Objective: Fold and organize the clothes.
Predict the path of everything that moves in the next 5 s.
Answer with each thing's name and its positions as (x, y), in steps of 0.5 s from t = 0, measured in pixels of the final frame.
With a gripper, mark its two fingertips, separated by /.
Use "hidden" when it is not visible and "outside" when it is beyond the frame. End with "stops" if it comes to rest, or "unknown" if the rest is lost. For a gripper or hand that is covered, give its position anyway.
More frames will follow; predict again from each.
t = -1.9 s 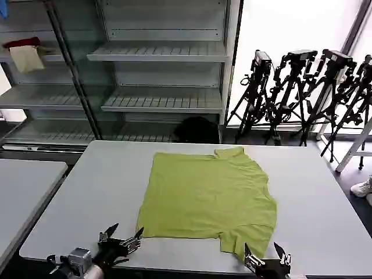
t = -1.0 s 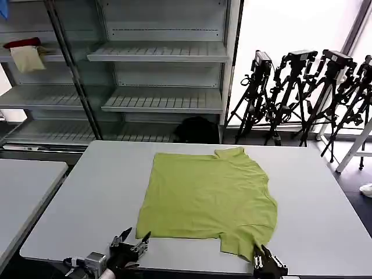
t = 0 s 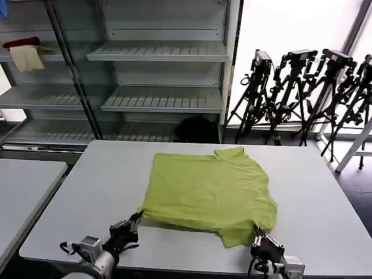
green T-shirt: (210, 194) (209, 183) (208, 180) (209, 180) (209, 180) (209, 180) (209, 180) (209, 180) (210, 181) (207, 185) (194, 196)
robot's left gripper: (140, 211)/(140, 211) (142, 196)/(142, 196) (147, 187)/(147, 187) (140, 181)/(160, 185) (138, 176)/(157, 180) (132, 179)/(152, 182) (134, 190)/(154, 193) (149, 197)/(149, 197) (151, 197)/(151, 197) (148, 195)/(148, 195) (129, 211)/(129, 211)
robot's right gripper: (256, 216)/(256, 216) (260, 188)/(260, 188) (258, 178)/(258, 178) (244, 176)/(265, 177) (254, 174)/(275, 176) (265, 181)/(287, 183) (268, 198)/(281, 199) (271, 203)/(271, 203) (272, 203)/(272, 203) (270, 206)/(270, 206) (258, 218)/(258, 218)

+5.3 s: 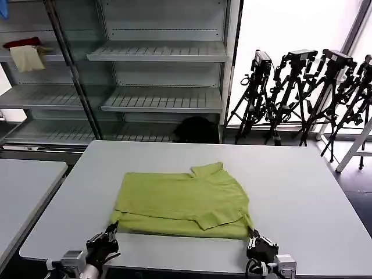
green T-shirt: (184, 205) (179, 207) (179, 207) (179, 207) (179, 207) (179, 207) (178, 206) (178, 206) (176, 207) (173, 208) (173, 213)
robot's left gripper: (106, 221)/(127, 220) (91, 224)/(115, 221) (88, 205)/(111, 202) (108, 172)/(128, 174) (115, 167)/(132, 169) (117, 172)/(133, 175) (123, 175)/(132, 176) (130, 176)/(131, 176) (125, 170)/(125, 170) (122, 175)/(122, 175) (121, 187)/(121, 187)
robot's right gripper: (244, 226)/(251, 225) (236, 228)/(260, 225) (229, 199)/(251, 196) (215, 166)/(233, 164) (213, 161)/(231, 159) (212, 162)/(229, 160) (214, 165)/(217, 164) (216, 165)/(216, 165) (219, 162)/(219, 162) (221, 178)/(221, 178) (225, 193)/(225, 193)

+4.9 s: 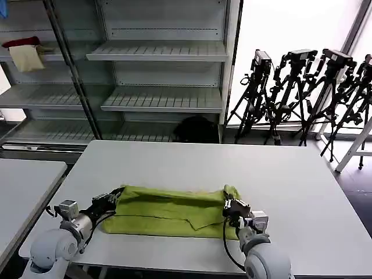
green T-shirt: (173, 213) (174, 214) (176, 216) (177, 217) (177, 217) (177, 217) (173, 216) (152, 213) (122, 207) (131, 208) (146, 210)
robot's left gripper: (122, 186)/(122, 186) (118, 191)/(118, 191) (109, 193)/(128, 197) (103, 194)/(123, 198) (107, 204)/(119, 203) (115, 209)/(116, 209) (116, 207)/(116, 207) (85, 187)/(85, 187) (60, 177)/(60, 177) (111, 178)/(111, 178) (157, 186)/(158, 186)
robot's right gripper: (225, 191)/(225, 191) (225, 202)/(225, 202) (222, 207)/(242, 203) (237, 198)/(258, 195) (258, 162)/(280, 164) (265, 155)/(288, 159) (269, 153)/(291, 157) (270, 156)/(292, 160) (270, 162)/(292, 166) (268, 165)/(290, 169) (267, 167)/(289, 170)

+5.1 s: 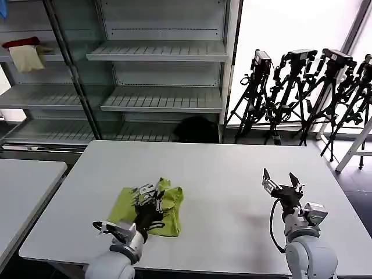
green T-shirt: (148, 210) (148, 211) (148, 211) (148, 211) (148, 211) (146, 210) (142, 207) (138, 205) (112, 195) (85, 186) (101, 188)
robot's left gripper: (161, 187)/(161, 187) (165, 197)/(185, 203) (177, 204)/(197, 209) (138, 182)/(159, 184) (108, 189)/(128, 190) (118, 201)/(119, 201) (126, 204)/(126, 204) (116, 193)/(116, 193) (69, 175)/(69, 175) (58, 158)/(58, 158) (137, 188)/(138, 188)
robot's right gripper: (267, 166)/(289, 170) (265, 166)/(287, 169) (265, 167)/(287, 170) (260, 165)/(282, 167) (255, 165)/(277, 165) (256, 165)/(278, 166) (260, 165)/(282, 167) (260, 165)/(282, 167) (261, 167)/(283, 169) (266, 171)/(288, 173) (269, 175)/(291, 178)

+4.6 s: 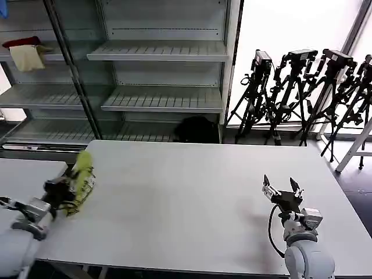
green T-shirt: (80, 184) (107, 189) (133, 194) (155, 198) (155, 198) (157, 198) (170, 197) (197, 197) stops
robot's left gripper: (72, 165)/(72, 165) (149, 187)/(149, 187) (169, 179)/(188, 188) (159, 167)/(181, 176) (127, 167)/(150, 171) (119, 173)/(142, 176) (116, 174)/(139, 177) (119, 177)/(141, 179) (115, 174)/(137, 177) (100, 169)/(121, 169) (93, 172)/(113, 170)
robot's right gripper: (267, 172)/(289, 175) (269, 176)/(290, 179) (260, 175)/(282, 177) (212, 179)/(230, 181) (185, 197)/(186, 197) (183, 199)/(183, 199) (199, 192)/(199, 192) (218, 185)/(236, 190) (250, 180)/(270, 181) (305, 173)/(330, 173) (320, 176)/(347, 175)

